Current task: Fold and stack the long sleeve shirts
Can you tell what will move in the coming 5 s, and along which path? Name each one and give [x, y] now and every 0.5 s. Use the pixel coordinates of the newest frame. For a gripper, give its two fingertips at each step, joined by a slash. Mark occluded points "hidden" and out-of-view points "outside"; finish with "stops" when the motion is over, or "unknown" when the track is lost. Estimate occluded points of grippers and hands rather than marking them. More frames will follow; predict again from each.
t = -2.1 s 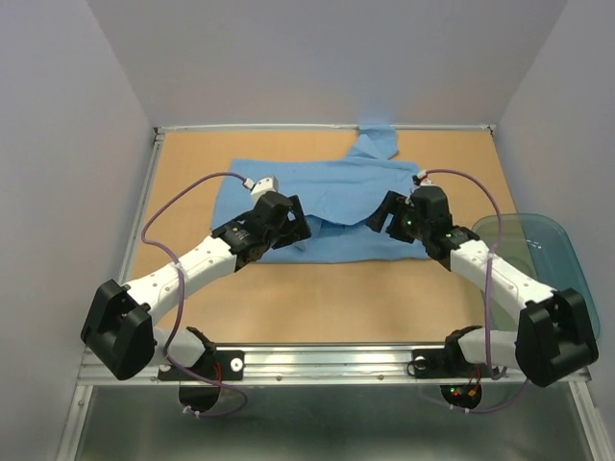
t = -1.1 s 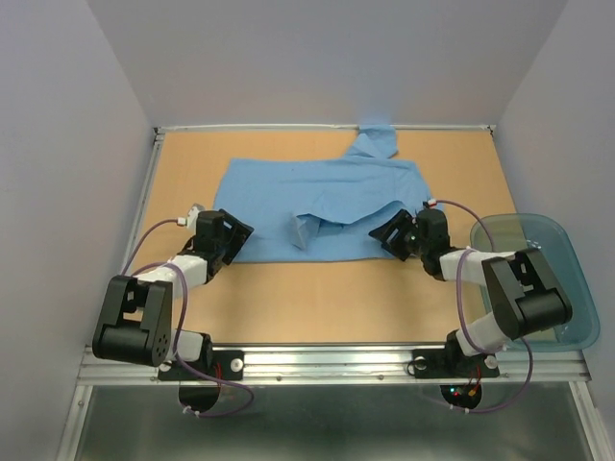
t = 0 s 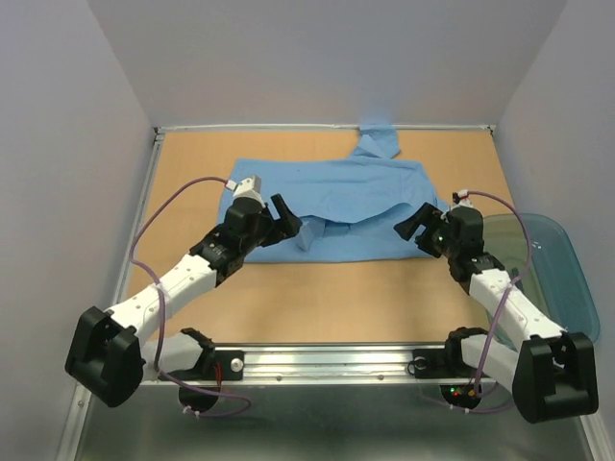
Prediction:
robot's left gripper: [275, 229]/[300, 222] [294, 242]/[313, 239] [300, 239]/[300, 239] [266, 212]/[266, 212] [255, 231]/[255, 231] [261, 237]/[275, 247] [235, 229]/[262, 216] [245, 256]/[261, 233] [254, 250]/[260, 239] [251, 210]/[252, 209] [252, 226]/[253, 226]

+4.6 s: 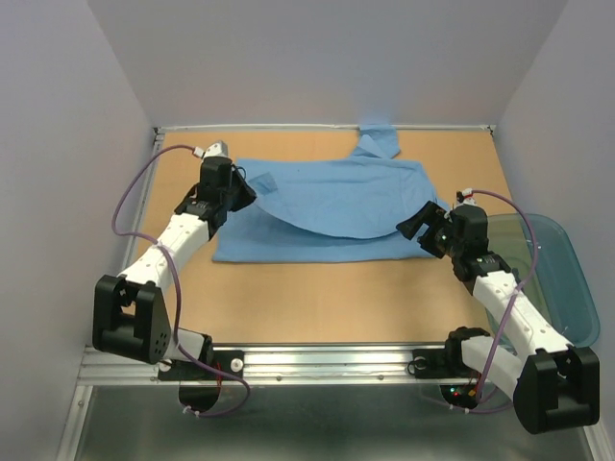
blue long sleeve shirt: [331, 206] [331, 206] [331, 206] [331, 206] [331, 205] [331, 206] [330, 208] [327, 209] [324, 210] [320, 213] [316, 216]
robot's left gripper: [253, 195]/[254, 194] [249, 234]/[250, 233] [232, 243]/[247, 234] [243, 206]/[268, 194] [251, 235]/[271, 220] [246, 237]/[262, 219] [205, 257]/[218, 234] [225, 244]/[239, 225] [205, 256]/[215, 234] [192, 248]/[204, 225] [263, 217]/[283, 202]
robot's right gripper: [397, 226]/[416, 237] [397, 226]/[416, 237] [397, 226]/[416, 237] [386, 207]/[403, 220] [375, 200]/[387, 214] [399, 210]/[409, 225] [376, 222]/[388, 236] [364, 215]/[377, 226] [370, 232]/[384, 244] [362, 211]/[376, 222] [367, 218]/[381, 228]

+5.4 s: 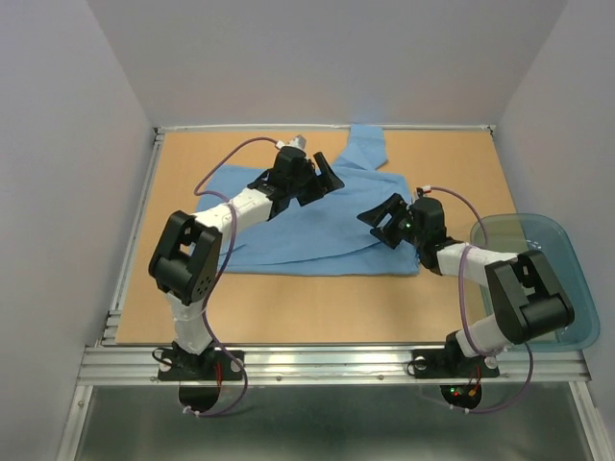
blue long sleeve shirt: [316, 216] [317, 217] [318, 217] [318, 217] [318, 224] [320, 240] stops
robot's left gripper: [323, 195]/[343, 185] [327, 214]/[346, 205] [277, 192]/[301, 182] [235, 220]/[260, 210] [236, 241]/[261, 232] [222, 241]/[250, 230] [205, 194]/[234, 190] [211, 180]/[232, 181] [215, 187]/[233, 188] stops
robot's right gripper: [357, 216]/[368, 230] [377, 233]/[385, 248] [393, 216]/[410, 226] [392, 208]/[408, 213] [396, 241]/[408, 244] [397, 240]/[417, 247] [398, 186]/[424, 196] [394, 188]/[419, 197] stops

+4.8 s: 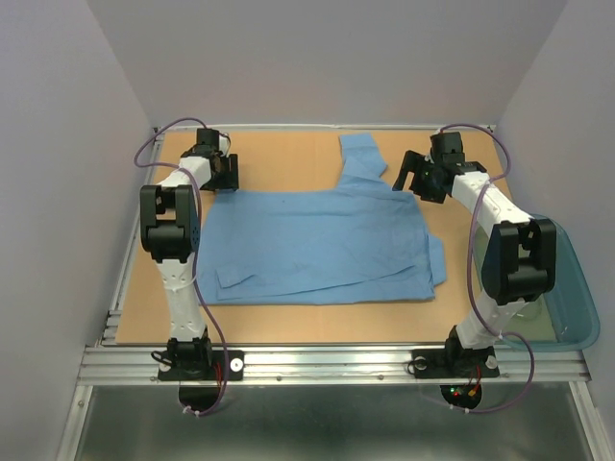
robot's left gripper: [216, 190]/[236, 189] [217, 191]/[237, 188] [216, 192]/[230, 191] [225, 192]/[227, 192] [227, 192]/[227, 192] [228, 192]/[228, 192] [228, 192]/[228, 192] [224, 191]/[224, 191] [216, 190]/[216, 190] [218, 209]/[218, 209] [215, 210]/[216, 209]
robot's right gripper: [394, 189]/[419, 198] [394, 189]/[419, 198] [394, 189]/[419, 197] [394, 182]/[420, 189] [385, 179]/[399, 179] [377, 186]/[389, 184] [380, 183]/[380, 183] [382, 143]/[382, 143] [388, 161]/[388, 161] [390, 184]/[390, 184] [391, 201]/[391, 201]

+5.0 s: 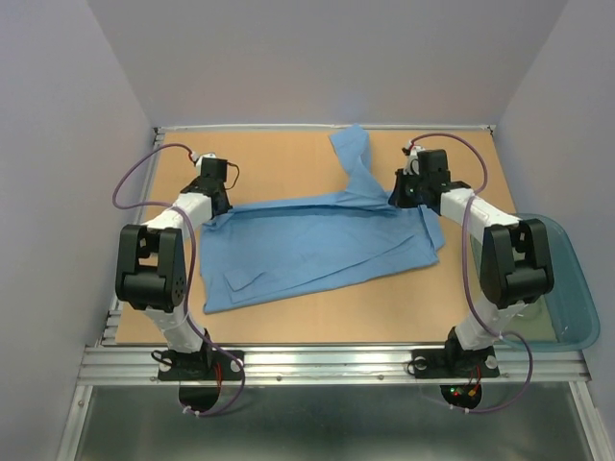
robot's left gripper: [215, 210]/[216, 209] [221, 211]/[223, 211] [209, 225]/[233, 222] [213, 229]/[232, 208] [231, 231]/[239, 205] [232, 230]/[239, 207] [232, 226]/[233, 224] [226, 224]/[227, 223] [222, 225]/[223, 224] [217, 209]/[222, 206] [225, 241]/[239, 222]
robot's right gripper: [391, 201]/[391, 201] [400, 199]/[400, 199] [401, 220]/[410, 222] [395, 203]/[419, 212] [399, 198]/[418, 216] [408, 185]/[418, 209] [407, 189]/[413, 212] [404, 201]/[406, 211] [413, 190]/[413, 190] [416, 203]/[416, 203] [415, 204]/[415, 204]

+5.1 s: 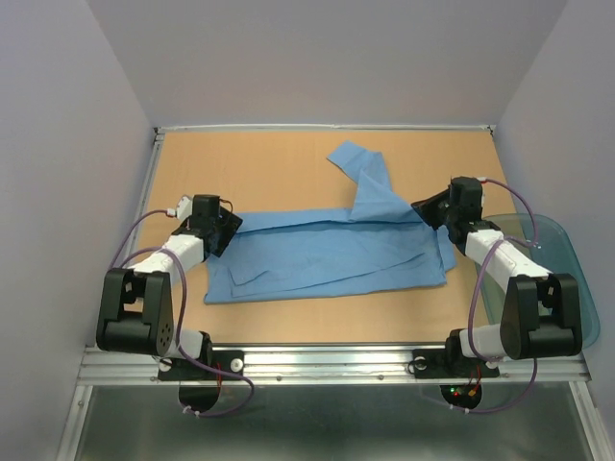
robot's left gripper: [226, 242]/[238, 223] [228, 232]/[231, 225] [222, 209]/[222, 209] [221, 236]/[224, 233] [212, 235]/[217, 230] [217, 205]/[236, 189] [234, 225]/[249, 212] [217, 231]/[234, 215] [209, 219]/[235, 204] [203, 223]/[229, 209] [202, 225]/[228, 210]
robot's right gripper: [415, 204]/[415, 204] [416, 204]/[416, 204] [417, 204]/[417, 204] [417, 207]/[417, 207] [409, 228]/[414, 234] [419, 196]/[432, 208] [415, 209]/[422, 218] [415, 193]/[428, 203] [390, 169]/[402, 173] [382, 183]/[385, 183] [379, 160]/[379, 160]

